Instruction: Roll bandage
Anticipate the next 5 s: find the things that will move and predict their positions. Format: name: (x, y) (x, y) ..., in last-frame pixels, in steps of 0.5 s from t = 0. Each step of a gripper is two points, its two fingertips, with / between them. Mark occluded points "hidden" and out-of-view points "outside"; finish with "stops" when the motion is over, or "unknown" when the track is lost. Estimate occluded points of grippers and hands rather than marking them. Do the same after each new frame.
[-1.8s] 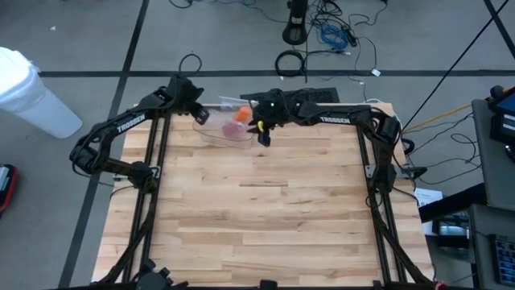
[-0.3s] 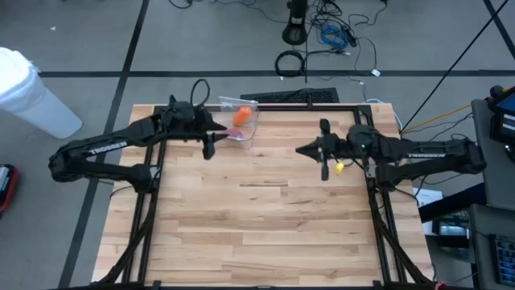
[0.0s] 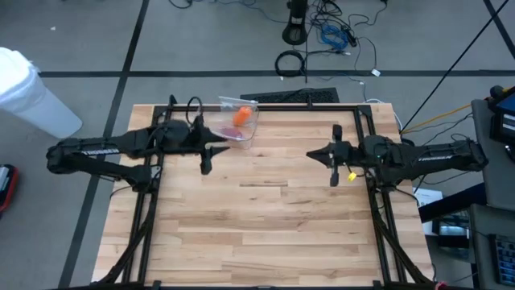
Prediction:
robot's left gripper: (227, 139)/(229, 147) (233, 154)/(234, 162) (233, 163)/(233, 171) (229, 167)/(229, 175) (219, 173)/(219, 180) (212, 175)/(211, 182) (207, 175)/(206, 183) (203, 173)/(202, 180) stops
robot's right gripper: (305, 154)/(305, 154) (309, 164)/(309, 164) (308, 174)/(308, 174) (307, 172)/(307, 172) (307, 178)/(307, 178) (302, 183)/(302, 183) (305, 179)/(305, 179) (307, 174)/(307, 174) (318, 172)/(318, 172) (324, 171)/(324, 171) (328, 177)/(328, 177)

